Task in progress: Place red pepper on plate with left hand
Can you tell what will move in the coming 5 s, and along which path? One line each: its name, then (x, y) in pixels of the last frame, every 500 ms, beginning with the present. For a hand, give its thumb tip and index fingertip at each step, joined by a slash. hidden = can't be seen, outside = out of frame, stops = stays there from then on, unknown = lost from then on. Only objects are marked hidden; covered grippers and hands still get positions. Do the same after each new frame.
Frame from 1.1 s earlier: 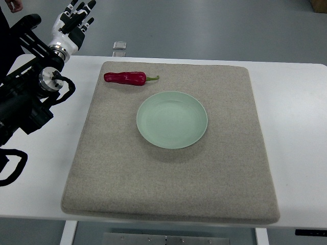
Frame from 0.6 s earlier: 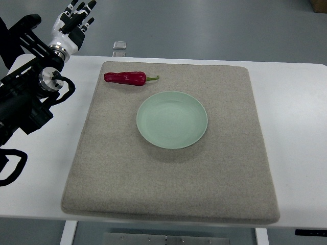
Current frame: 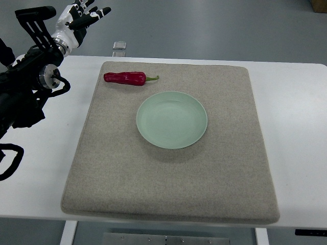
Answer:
red pepper: (128, 78) (128, 78) (128, 78) (128, 78) (128, 78) (128, 79) (129, 81) (128, 87) (130, 87) (142, 81) (168, 83)
left robot hand: (110, 9)/(88, 0) (130, 42)/(118, 10) (141, 65)/(142, 28) (131, 82)/(142, 47) (125, 92)/(138, 61) (122, 95)/(136, 67) (122, 98)/(135, 73) (125, 96)/(134, 81) (128, 94)/(134, 81) (140, 89)/(146, 75) (165, 90)/(174, 76)

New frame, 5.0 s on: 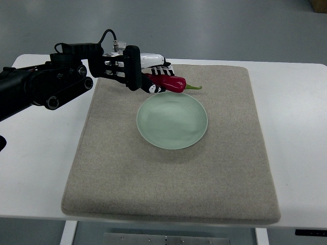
red pepper: (168, 83) (174, 102) (173, 109) (172, 116) stops
left robot hand: (165, 90)/(174, 76) (170, 109)/(181, 95) (168, 116)/(184, 98) (166, 123)/(187, 100) (155, 108)/(174, 79) (137, 74)/(145, 38) (128, 34)/(115, 5) (105, 6)/(85, 2) (104, 0)/(93, 1) (101, 1)/(90, 3) (102, 2)/(91, 3)

